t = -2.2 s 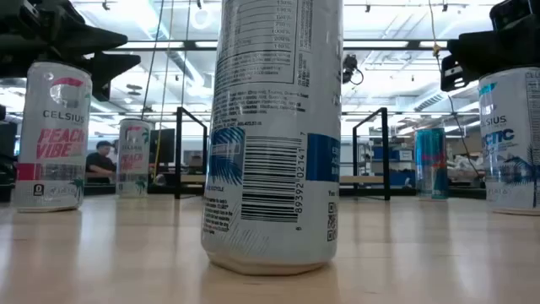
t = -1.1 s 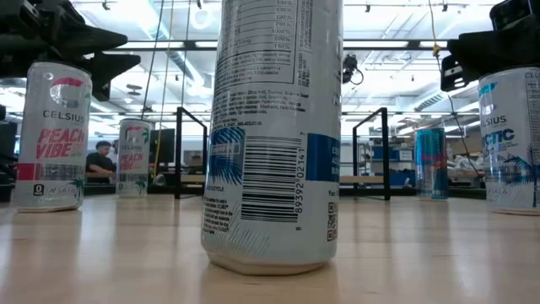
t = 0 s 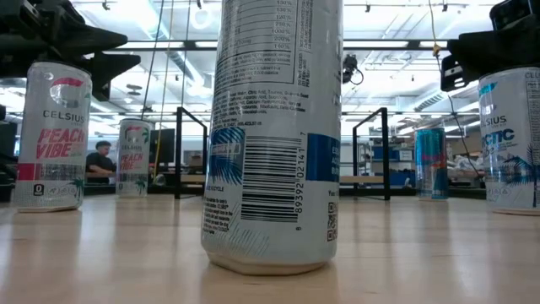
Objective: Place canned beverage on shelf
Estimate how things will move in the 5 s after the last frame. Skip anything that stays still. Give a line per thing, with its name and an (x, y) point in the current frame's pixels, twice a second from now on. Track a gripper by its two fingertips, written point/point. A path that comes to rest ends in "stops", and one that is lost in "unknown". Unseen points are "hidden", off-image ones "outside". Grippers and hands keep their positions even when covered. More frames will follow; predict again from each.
robot's left gripper: (139, 61)/(127, 42) (140, 62)/(128, 44) (140, 62)/(128, 44) (139, 62)/(127, 44) (140, 63)/(129, 45) (141, 61)/(127, 43) (145, 65)/(118, 36) (146, 61)/(124, 27) (146, 61)/(128, 26) (154, 39)/(137, 2) (154, 48)/(159, 34)

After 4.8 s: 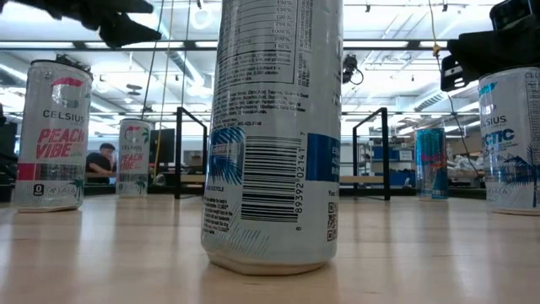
white and pink Celsius Peach Vibe can: (132, 158) (132, 158) (132, 158) (132, 158) (132, 158) (132, 158) (132, 158) (132, 158) (133, 158) (136, 158) (138, 148)
robot's left gripper: (162, 39)/(156, 15) (139, 65)/(153, 58) (134, 96)/(153, 97) (135, 114)/(154, 118) (136, 115)/(152, 120) (134, 119)/(150, 122) (130, 130)/(146, 135) (129, 133)/(143, 139) (131, 133)/(141, 138) (134, 133)/(141, 137) (138, 123)/(146, 127)

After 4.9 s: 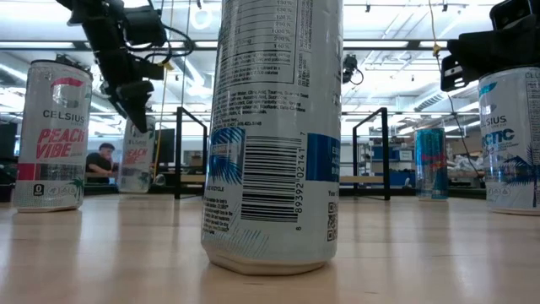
white and pink Celsius Peach Vibe can: (137, 154) (145, 126) (157, 105) (170, 84) (182, 63) (205, 68) (220, 100) (219, 124) (223, 144) (222, 152) hidden
robot's left gripper: (137, 126)/(145, 130) (143, 100)/(152, 102) (151, 68)/(161, 67) (158, 52)/(169, 49) (174, 44)/(185, 40) (198, 50)/(209, 47) (212, 76)/(223, 76) (210, 99)/(221, 97) (215, 115)/(227, 114) (214, 120)/(226, 119) (215, 121)/(226, 121)

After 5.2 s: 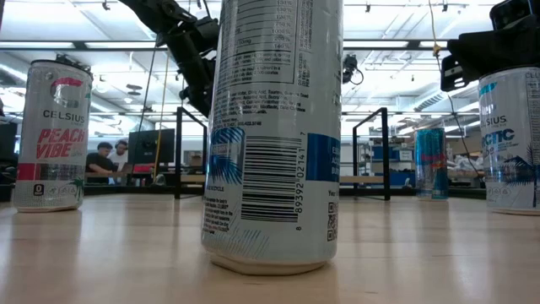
robot's left gripper: (215, 121)/(226, 121) (215, 120)/(227, 120) (218, 104)/(231, 102) (218, 72)/(229, 67) (192, 30)/(198, 19) (164, 25)/(164, 9) (157, 31)/(152, 10) (171, 42)/(166, 20) stops
robot's right gripper: (456, 42)/(445, 48) (456, 42)/(445, 48) (456, 42)/(445, 48) (456, 42)/(445, 48) (456, 42)/(445, 48) (456, 42)/(446, 48) (456, 43)/(445, 48) (453, 43)/(443, 47) (457, 14)/(446, 21) (457, 14)/(446, 21) (452, 17)/(442, 24)

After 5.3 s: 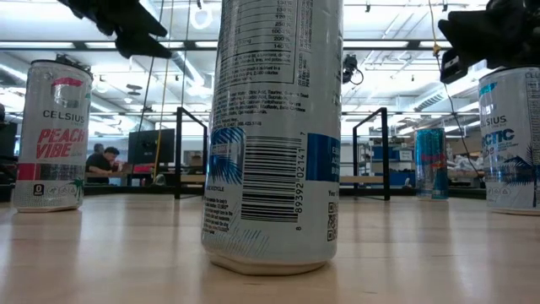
robot's left gripper: (171, 57)/(167, 36) (179, 52)/(175, 31) (181, 48)/(177, 27) (181, 49)/(177, 26) (181, 49)/(177, 26) (180, 50)/(177, 27) (180, 51)/(176, 28) (180, 50)/(176, 28) (177, 56)/(173, 34) stops
robot's right gripper: (444, 21)/(435, 28) (462, 8)/(432, 31) (470, 2)/(426, 36) outside/(429, 22) outside/(428, 14) outside/(426, 11) outside/(427, 23) (448, 0)/(436, 35) outside/(444, 40) outside outside

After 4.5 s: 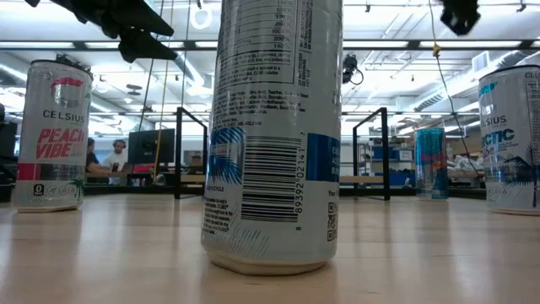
robot's right gripper: outside outside outside outside outside outside/(446, 3) outside/(463, 37) (516, 17)/(502, 68) (526, 43)/(521, 85) (530, 69)/(528, 102) (510, 89)/(516, 113)

